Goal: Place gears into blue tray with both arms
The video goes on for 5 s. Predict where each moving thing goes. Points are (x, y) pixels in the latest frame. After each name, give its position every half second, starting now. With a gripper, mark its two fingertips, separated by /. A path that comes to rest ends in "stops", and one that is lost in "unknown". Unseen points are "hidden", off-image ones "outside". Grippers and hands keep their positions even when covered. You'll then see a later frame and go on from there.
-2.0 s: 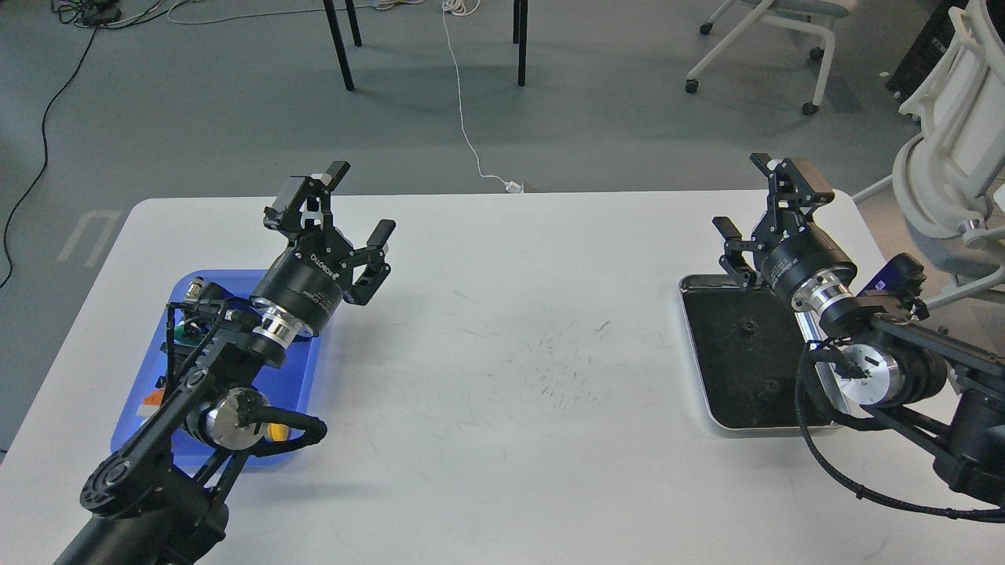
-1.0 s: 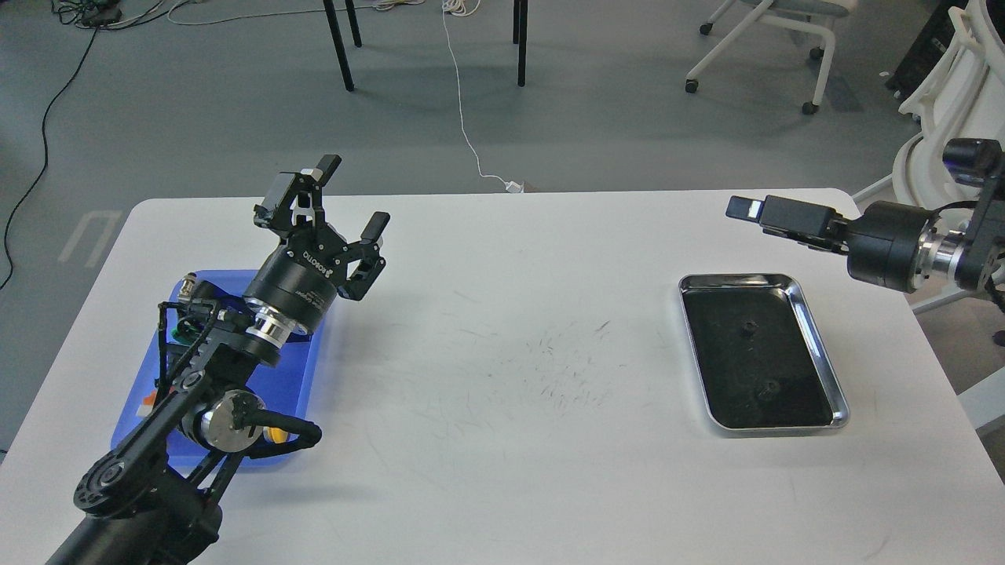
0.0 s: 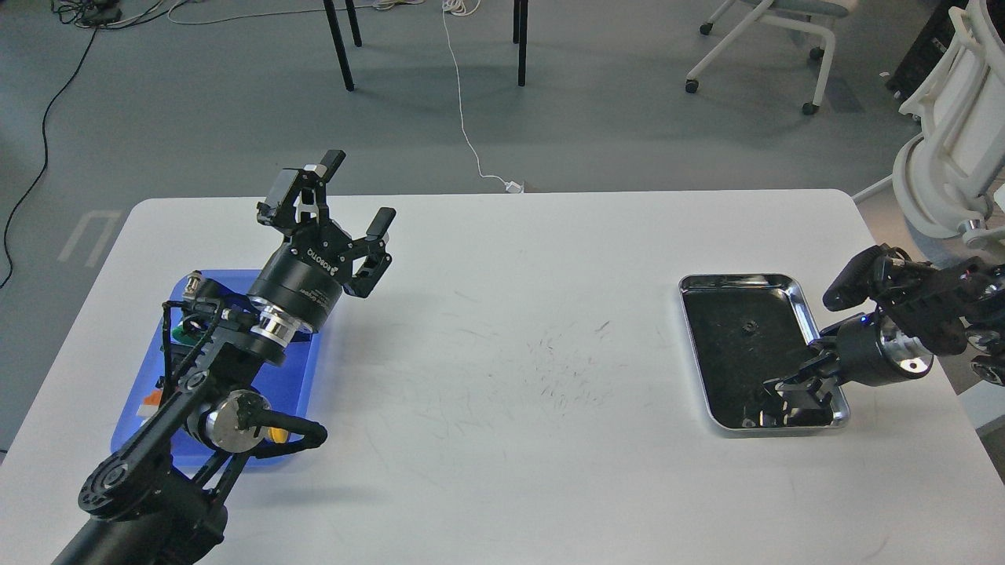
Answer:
small black gear: (769, 386) (769, 386) (769, 386) (765, 379) (732, 329) (571, 320) (549, 356) (533, 373) stops
robot's right gripper: (770, 390)/(791, 363) (747, 396)/(764, 373) (757, 400)/(773, 379) (767, 394)/(773, 387) (743, 326)/(749, 319) (557, 332)/(562, 325) (546, 382)/(552, 373) (530, 381)/(538, 368) (526, 376)/(556, 336) (630, 263)/(669, 261) (777, 151)/(750, 212)

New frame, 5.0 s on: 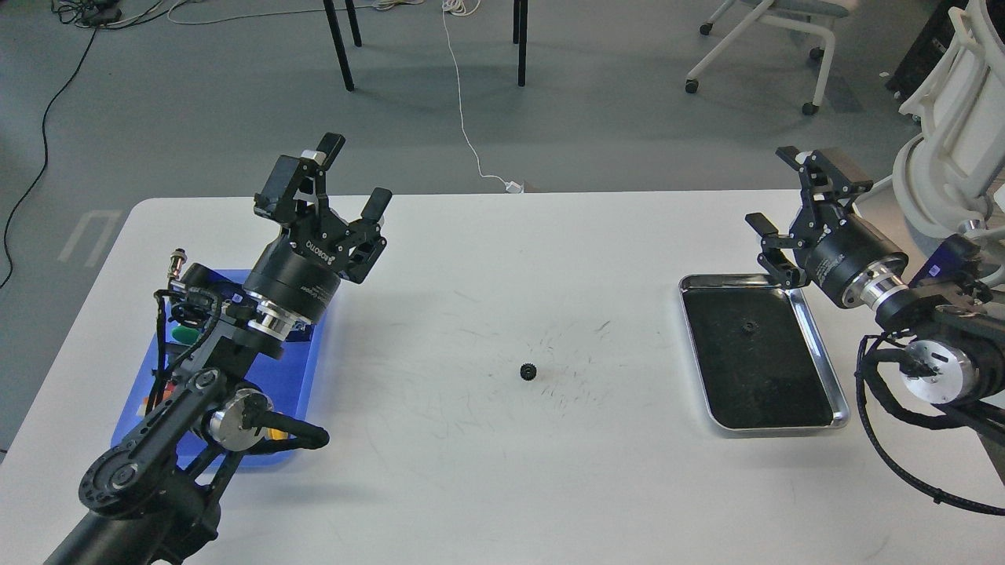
small black gear: (528, 372) (528, 372) (528, 372) (528, 372) (528, 372) (521, 367) (451, 330) (281, 365) (247, 368) (252, 373) (254, 375)
robot's left gripper: (336, 140)/(383, 190) (551, 275)/(516, 257) (554, 361)/(538, 311) (539, 388)/(527, 350) (539, 385)/(531, 361) (530, 376)/(528, 370) (453, 321)/(450, 314) (271, 367)/(266, 360) (248, 371)/(240, 360) (266, 369)/(235, 330) (402, 141)/(376, 156)
robot's right gripper: (781, 151)/(752, 212) (860, 206)/(805, 265) (885, 212)/(830, 270) (882, 214)/(828, 271) (881, 213)/(827, 271) (881, 213)/(827, 271) (863, 210)/(810, 268) (850, 213)/(798, 271) stops

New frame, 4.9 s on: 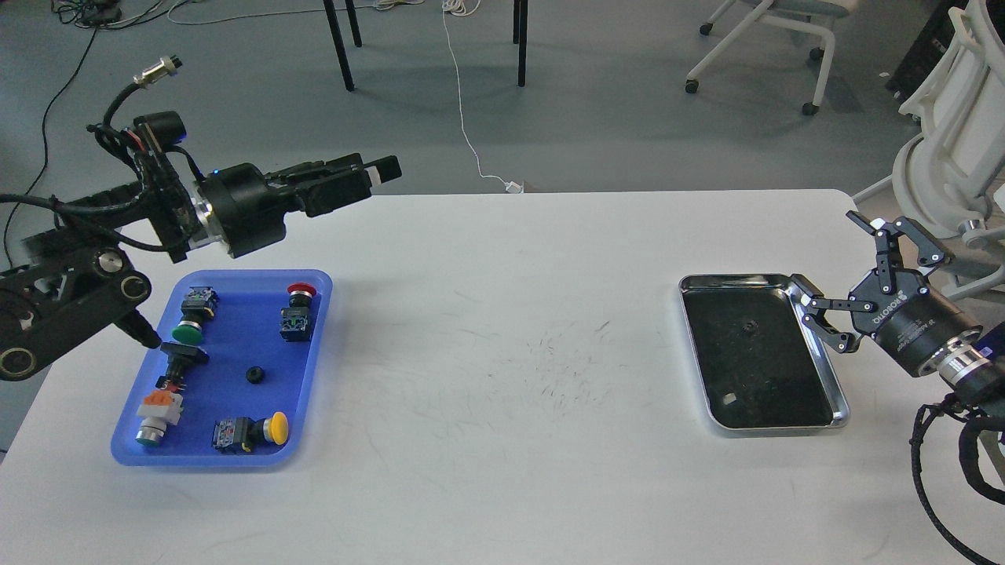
small black gear: (748, 326) (748, 326) (748, 326) (748, 326) (748, 326) (748, 326) (748, 326) (748, 326) (749, 308) (672, 282) (577, 334)
robot's left gripper: (393, 162)/(360, 163) (373, 154)/(396, 208) (363, 178)/(390, 231) (365, 182)/(391, 235) (367, 183)/(393, 236) (365, 182)/(391, 235) (365, 182)/(391, 235) (367, 184)/(393, 237) (369, 183)/(394, 236) (360, 175)/(388, 228) (324, 157)/(354, 211)
robot's right gripper: (850, 214)/(797, 271) (806, 239)/(796, 296) (795, 279)/(847, 268) (744, 314)/(777, 291) (744, 329)/(770, 310) (738, 332)/(762, 315) (735, 336)/(758, 320) (741, 335)/(749, 329) (742, 313)/(750, 307) (616, 279)/(623, 273) (507, 366)/(513, 359)

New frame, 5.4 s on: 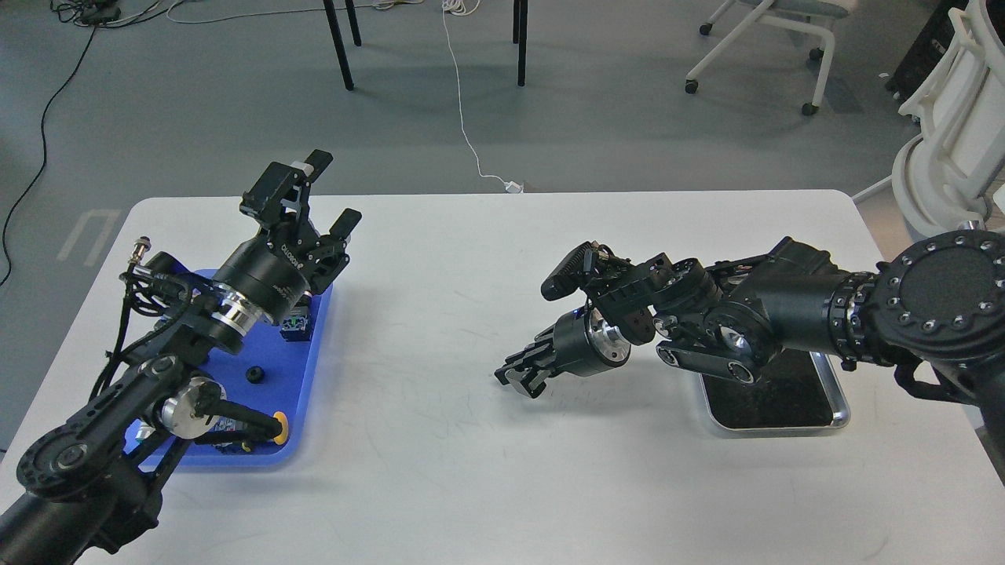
small black gear: (504, 374) (501, 372) (501, 372) (501, 372) (501, 372) (501, 372) (501, 372) (472, 341) (343, 325) (232, 360) (230, 373)
robot's left gripper: (323, 157)/(354, 211) (324, 157)/(355, 211) (344, 138)/(372, 187) (546, 340)/(515, 293) (525, 375)/(512, 336) (510, 382)/(496, 345) (505, 384)/(499, 368) (502, 359)/(499, 351) (336, 320)/(332, 311) (232, 376)/(225, 368) (233, 398)/(212, 370)
robot's right gripper: (502, 381)/(513, 366) (490, 347)/(528, 318) (654, 160)/(658, 209) (812, 179)/(760, 229) (833, 182)/(779, 232) (838, 181)/(785, 231) (838, 180)/(785, 231) (837, 180)/(783, 231) stops

